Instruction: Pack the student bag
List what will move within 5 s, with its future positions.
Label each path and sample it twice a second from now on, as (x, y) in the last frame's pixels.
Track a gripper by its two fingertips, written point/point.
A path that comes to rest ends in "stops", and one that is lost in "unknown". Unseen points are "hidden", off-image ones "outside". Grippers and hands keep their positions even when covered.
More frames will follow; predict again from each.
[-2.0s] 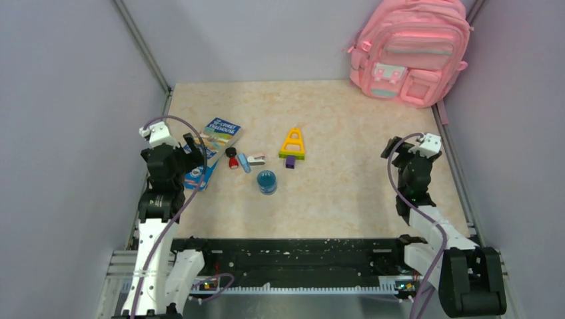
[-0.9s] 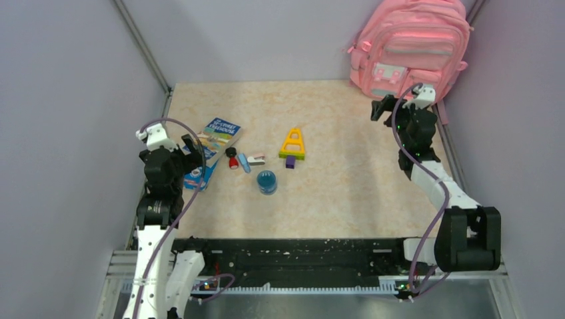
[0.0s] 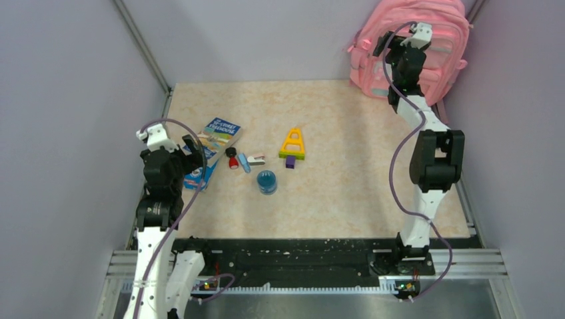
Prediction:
pink backpack: (410, 51) (412, 50) (414, 50) (386, 77) (359, 113) (343, 143) (343, 153) (331, 149) (319, 137) (319, 128) (323, 129)
robot's left gripper: (172, 156)/(198, 147) (173, 156)/(198, 147) (174, 158)/(199, 148) (176, 157)/(200, 149) (234, 150)/(254, 154) (285, 123)/(299, 128) (298, 136)/(304, 138) (289, 141)/(289, 141) (273, 137)/(273, 136) (274, 130)/(275, 130) (249, 127)/(272, 127)
robot's right gripper: (380, 39)/(404, 44) (389, 37)/(408, 42) (398, 40)/(400, 40) (396, 73)/(398, 73) (365, 115)/(366, 115) (353, 142)/(355, 141) (349, 148)/(350, 147) (343, 145)/(365, 139) (358, 139)/(380, 137) (346, 166)/(366, 167) (349, 170)/(371, 173)

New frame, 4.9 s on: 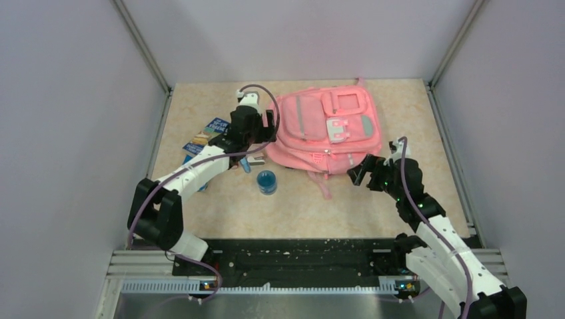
robot's left gripper: (252, 130)/(274, 129) (287, 148)/(310, 154) (314, 179)/(331, 183) (321, 180)/(332, 181) (322, 181)/(331, 182) (318, 181)/(327, 182) (320, 180)/(320, 180) (317, 181)/(317, 181) (322, 184)/(322, 184) stops
robot's right gripper: (349, 170)/(370, 174) (354, 167)/(377, 171) (364, 165)/(387, 170) (363, 167)/(386, 173) (362, 169)/(385, 174) (361, 168)/(384, 174) (358, 171)/(381, 175) (358, 173)/(380, 180) (354, 171)/(374, 182) (354, 169)/(371, 180) (356, 171)/(367, 179)

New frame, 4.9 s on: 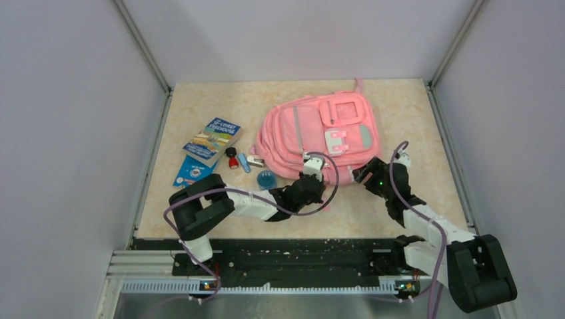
pink backpack: (320, 137) (321, 137) (322, 137) (325, 138) (326, 142) (328, 143) (331, 143) (333, 144) stops
robot's left gripper: (325, 186)/(325, 186) (324, 184)/(324, 184) (315, 179)/(315, 179) (291, 173)/(291, 173) (272, 165)/(272, 165) (279, 173)/(279, 173) (283, 172)/(283, 172) (286, 164)/(286, 164) (288, 169)/(288, 169) (288, 169)/(288, 169) (281, 159)/(281, 159)
robot's right gripper: (355, 171)/(369, 180) (364, 173)/(364, 173) (368, 168)/(369, 168) (373, 167)/(374, 167) (372, 161)/(385, 167) (342, 159)/(363, 155) (304, 181)/(318, 166) (303, 166)/(319, 153) (303, 172)/(320, 158) (308, 171)/(313, 166) (320, 166)/(321, 166)

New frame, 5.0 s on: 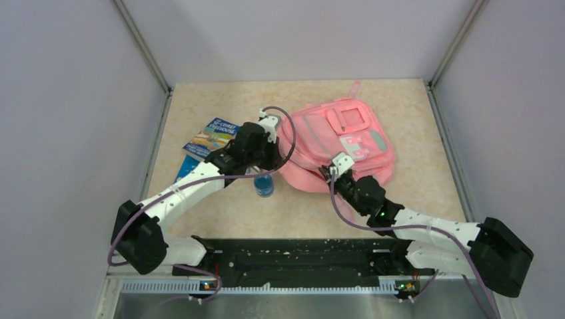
pink backpack: (336, 146) (333, 152) (332, 157) (333, 163) (333, 164) (333, 164) (332, 164) (334, 160) (335, 159) (331, 166) (326, 172)
robot's left gripper: (281, 159)/(281, 159) (276, 140)/(276, 140) (272, 137)/(272, 137) (273, 144)/(273, 144) (272, 145)/(272, 145) (272, 145)/(272, 145) (271, 144)/(271, 144) (271, 140)/(271, 140) (273, 139)/(273, 139) (276, 141)/(276, 141) (285, 143)/(285, 143)
robot's right gripper: (320, 166)/(321, 166) (329, 163)/(329, 163) (324, 176)/(324, 175) (318, 184)/(331, 174) (294, 165)/(316, 151) (284, 163)/(307, 151) (287, 161)/(309, 153) (304, 152)/(305, 152) (315, 152)/(316, 151) (313, 160)/(313, 160) (311, 163)/(312, 162)

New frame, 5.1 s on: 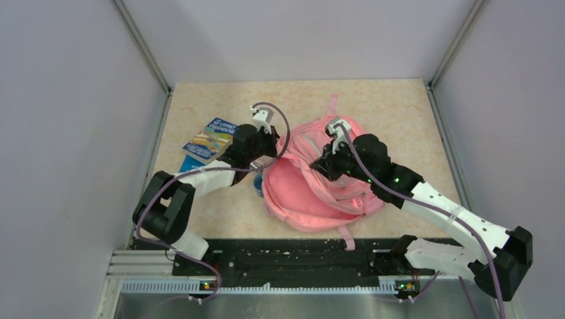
pink backpack: (325, 174) (328, 174) (328, 176) (330, 176) (344, 171) (346, 169) (341, 172) stops
robot's left gripper: (288, 142)/(288, 142) (301, 135)/(301, 135) (305, 134)/(305, 134) (297, 131)/(305, 134) (258, 140)/(278, 141) (204, 148)/(220, 136) (181, 164)/(192, 146) (183, 158)/(192, 142) (185, 152)/(193, 137) (191, 147)/(195, 137) (193, 135)/(194, 132)
robot's right gripper: (311, 163)/(312, 163) (314, 164)/(315, 163) (316, 167)/(316, 167) (323, 161)/(324, 160) (342, 151)/(343, 151) (341, 148)/(342, 147) (342, 150)/(343, 149) (337, 152)/(338, 151) stops

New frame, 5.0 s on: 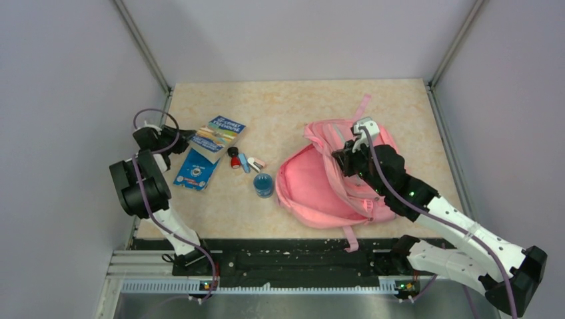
Treehouse paperback book: (217, 138) (209, 135) (236, 148) (263, 160) (279, 173) stops
robot's left gripper: (193, 136)/(194, 132) (186, 130)/(188, 127) (204, 121)/(206, 118) (241, 140)/(244, 138) (257, 158)/(259, 155) (260, 159)/(263, 157) (257, 169)/(263, 164) (250, 173)/(260, 167) (247, 178)/(258, 170) (249, 185)/(258, 176) (253, 177)/(257, 174)

